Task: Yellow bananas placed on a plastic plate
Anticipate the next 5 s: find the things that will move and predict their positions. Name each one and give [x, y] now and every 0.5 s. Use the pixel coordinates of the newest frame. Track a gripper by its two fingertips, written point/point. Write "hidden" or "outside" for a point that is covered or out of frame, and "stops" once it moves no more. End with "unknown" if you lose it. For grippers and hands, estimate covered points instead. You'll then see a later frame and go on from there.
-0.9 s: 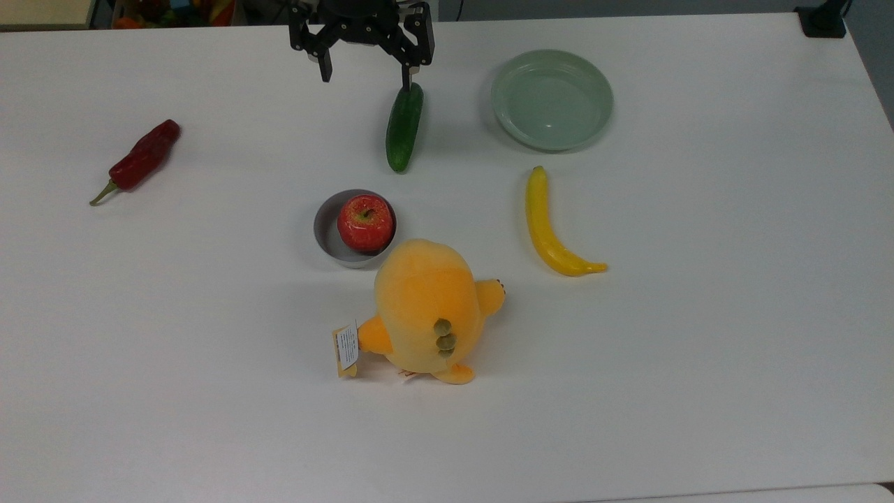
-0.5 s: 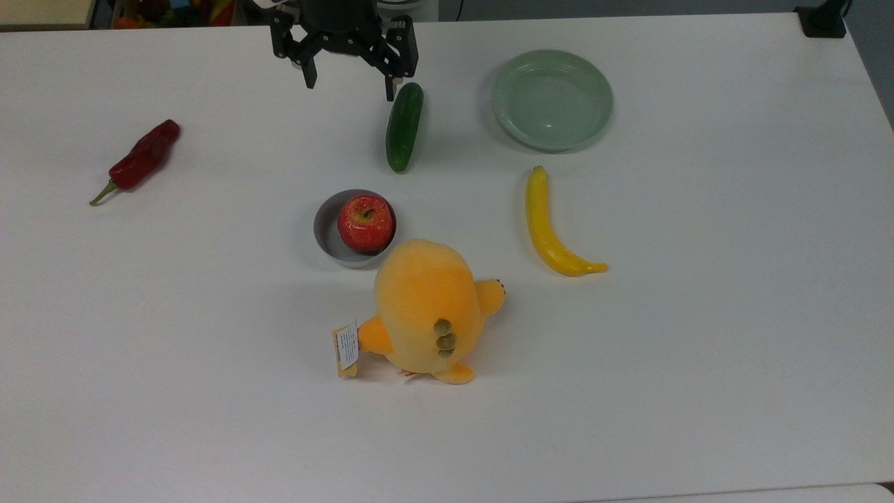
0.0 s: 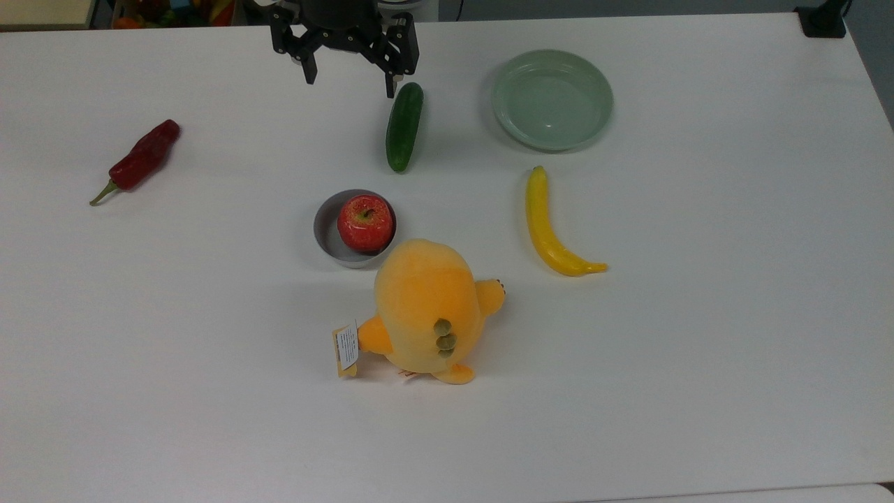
yellow banana: [550, 233] [550, 233] [550, 233] [550, 233] [550, 233] [549, 234] [543, 238] [567, 185] [563, 99] [545, 79] [520, 92]
gripper: [316, 81]/[388, 92] [336, 89]/[408, 99] [436, 144]/[503, 153] [476, 190]/[538, 194] [508, 203]/[567, 202] [511, 225]/[553, 226] [518, 230]/[536, 232] [549, 188]/[569, 188] [537, 88]/[555, 88] [526, 69]/[551, 68] [511, 69]/[561, 68]

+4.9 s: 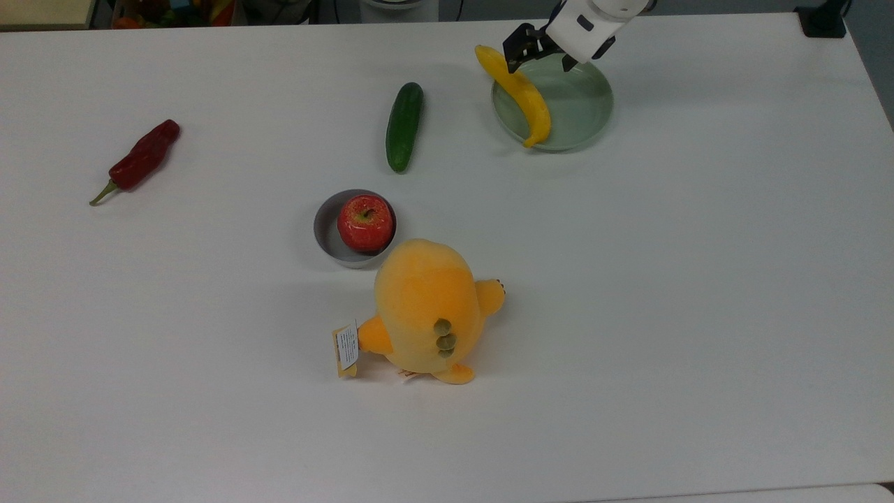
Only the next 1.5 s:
gripper: [513, 68]/[563, 67] [453, 93]/[513, 95] [328, 94]/[399, 108] [263, 75]/[336, 88]

